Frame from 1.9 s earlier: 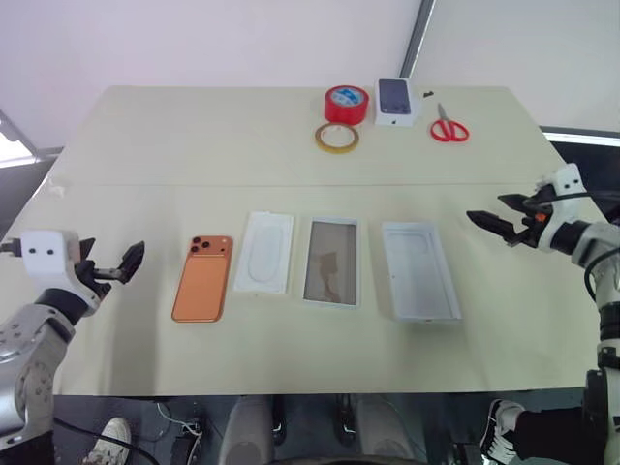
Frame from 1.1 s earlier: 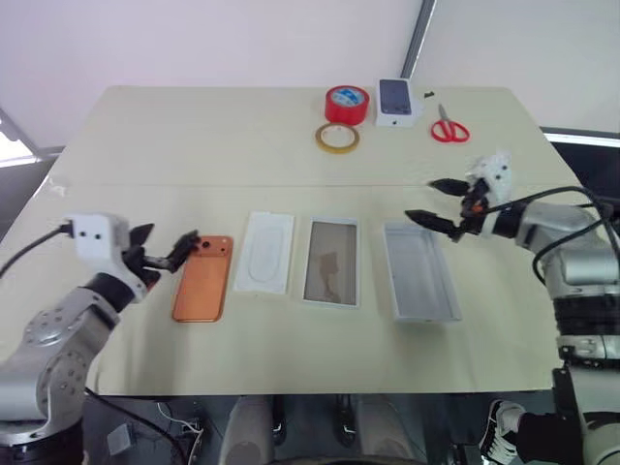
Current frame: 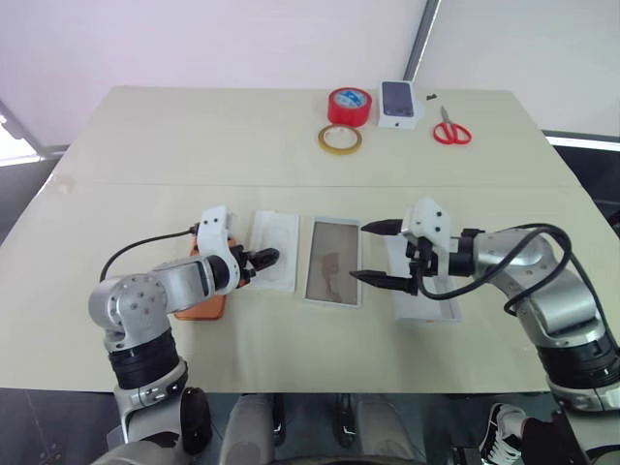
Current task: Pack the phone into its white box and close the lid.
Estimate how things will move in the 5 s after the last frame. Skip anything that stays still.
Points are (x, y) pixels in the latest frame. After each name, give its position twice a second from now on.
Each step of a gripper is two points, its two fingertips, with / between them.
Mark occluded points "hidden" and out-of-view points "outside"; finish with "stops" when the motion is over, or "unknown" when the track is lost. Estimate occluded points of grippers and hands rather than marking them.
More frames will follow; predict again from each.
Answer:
white insert tray: (271, 251) (262, 234) (253, 217) (254, 210) (277, 229) (300, 247) stops
white box base with brown interior: (331, 262) (324, 259) (317, 257) (308, 251) (306, 252) (304, 253) (301, 253) stops
left gripper: (279, 253)/(265, 260) (261, 239)/(252, 247) (243, 225)/(239, 234) (240, 217)/(237, 228) (270, 227)/(262, 236) (301, 237)/(287, 244) (269, 248)/(245, 243) (242, 281)/(214, 260) (244, 297)/(218, 272) (211, 276)/(180, 268) (200, 269)/(166, 275)
right gripper: (349, 273)/(360, 229) (332, 283)/(342, 251) (314, 292)/(323, 274) (303, 289)/(311, 278) (320, 275)/(328, 255) (337, 261)/(346, 231) (317, 244)/(322, 226) (291, 234)/(292, 228) (293, 240)/(294, 234) (267, 250)/(267, 243) (237, 273)/(238, 260)

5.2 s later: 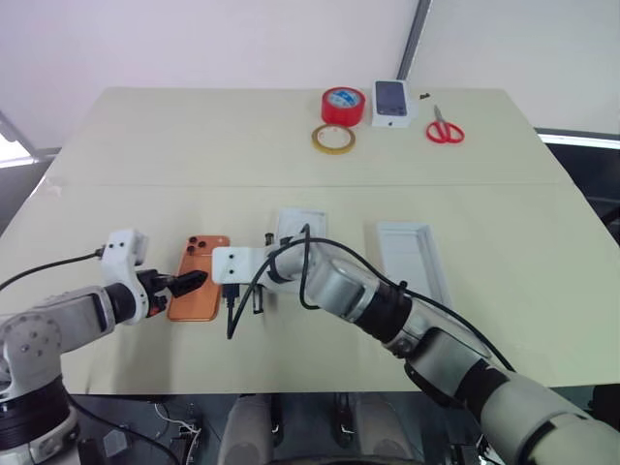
orange phone: (199, 278) (204, 277) (205, 277) (206, 276) (224, 263) (246, 246) (268, 230) (291, 239) (302, 244) stops
left gripper: (207, 274)/(174, 282) (215, 277)/(187, 283) (218, 277)/(194, 285) (221, 278)/(201, 287) (234, 263)/(219, 271) (251, 246)/(241, 253) (268, 229)/(263, 234) (291, 236)/(285, 242) (303, 241)/(295, 247) (315, 232)/(287, 248) (275, 232)/(270, 236)
right gripper: (230, 286)/(231, 268) (230, 287)/(231, 269) (230, 288)/(231, 270) (230, 290)/(231, 271) (249, 273)/(250, 259) (274, 252)/(275, 244) (298, 232)/(299, 229) (333, 245)/(333, 242) (359, 252)/(360, 249) (361, 249)/(362, 247) (360, 242)/(361, 239)

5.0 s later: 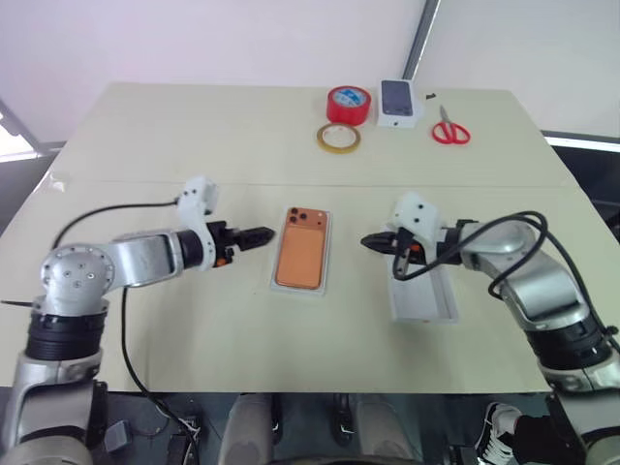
orange phone: (302, 248) (301, 248) (295, 249) (294, 249) (294, 249) (293, 249) (289, 249) (290, 250) (295, 249) (310, 251) (356, 260)
white insert tray: (301, 250) (301, 250) (294, 251) (294, 251) (294, 251) (293, 251) (289, 251) (290, 251) (295, 251) (310, 253) (356, 261)
white box base with brown interior: (301, 252) (301, 252) (294, 252) (294, 252) (294, 252) (293, 252) (289, 252) (290, 252) (295, 252) (310, 254) (356, 263)
white box lid with phone picture: (419, 272) (419, 272) (414, 270) (414, 270) (414, 270) (412, 270) (408, 268) (409, 269) (413, 270) (420, 272) (433, 278)
left gripper: (275, 232)/(270, 236) (223, 238)/(220, 242) (211, 245)/(208, 249) (213, 255)/(210, 258) (209, 253)/(207, 256) (212, 257)/(209, 259) (219, 274)/(216, 277) (224, 266)/(221, 269) (252, 250)/(250, 253) (283, 257)/(281, 261) (328, 265)/(326, 268)
right gripper: (360, 242)/(361, 239) (331, 231)/(332, 227) (290, 223)/(291, 219) (268, 237)/(269, 233) (274, 231)/(275, 227) (290, 189)/(291, 185) (295, 209)/(296, 206) (306, 216)/(307, 212) (343, 245)/(344, 241) (337, 268)/(338, 264) (381, 280)/(382, 276)

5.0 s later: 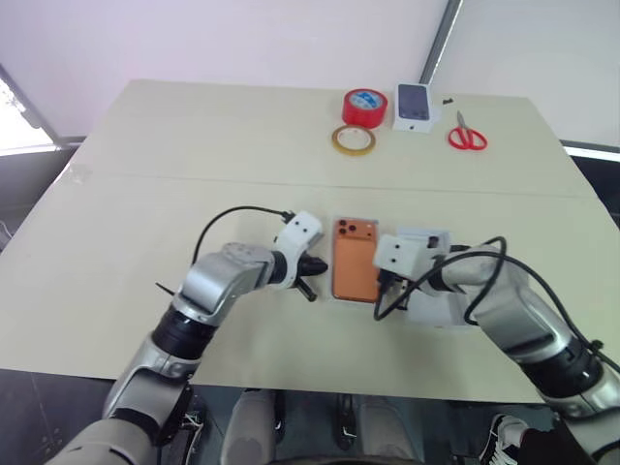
orange phone: (356, 260) (388, 273) (400, 281) (399, 281) (398, 280) (397, 280) stops
white insert tray: (356, 261) (388, 274) (400, 282) (399, 282) (398, 281) stops
white box base with brown interior: (356, 263) (388, 275) (400, 283) (399, 283) (399, 282) (398, 282) stops
white box lid with phone picture: (433, 278) (463, 284) (475, 286) (473, 284) (472, 283) (459, 279) (402, 264) (345, 250) (333, 270) (364, 278) (377, 281)
left gripper: (328, 265)/(326, 268) (360, 280)/(357, 283) (374, 292)/(371, 294) (352, 286)/(349, 289) (325, 279)/(322, 282) (304, 275)/(302, 278) (296, 263)/(293, 266) (287, 250)/(284, 253) (310, 255)/(308, 258) (350, 264)/(347, 267) (334, 269)/(332, 271)
right gripper: (381, 280)/(382, 276) (412, 293)/(413, 290) (424, 295)/(425, 292) (428, 293)/(434, 285) (432, 290)/(446, 276) (426, 287)/(445, 274) (376, 268)/(391, 263) (326, 249)/(337, 251) (319, 254)/(334, 261) (381, 251)/(400, 246) (417, 251)/(425, 243)

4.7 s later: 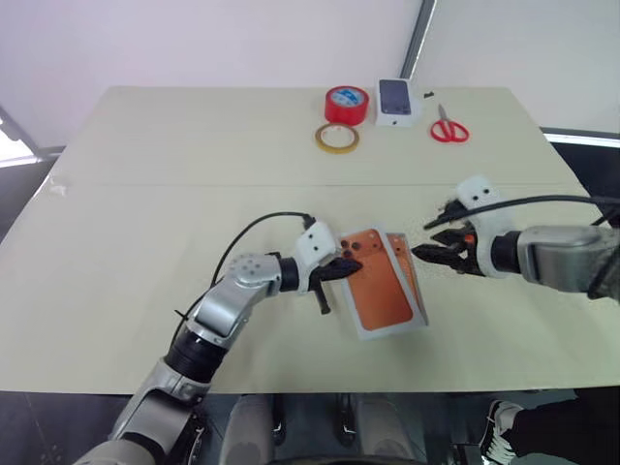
white box lid with phone picture: (377, 281) (377, 281) (380, 282) (391, 276) (400, 275) (401, 275) (402, 277) (404, 278) (401, 280) stops
left gripper: (362, 264)/(359, 267) (316, 271)/(313, 274) (345, 290)/(342, 293) (357, 282)/(354, 284) (364, 275)/(361, 278) (366, 274)/(363, 277) (366, 276)/(363, 279) (367, 244)/(364, 247) (376, 251)/(374, 254) (310, 229)/(307, 232) (225, 222)/(222, 225)
right gripper: (411, 251)/(431, 237) (420, 252)/(421, 247) (405, 268)/(406, 264) (418, 266)/(419, 262) (427, 271)/(428, 267) (429, 274)/(430, 270) (430, 273)/(431, 270) (433, 283)/(434, 280) (420, 304)/(421, 301) (417, 255)/(418, 252) (421, 214)/(422, 211)

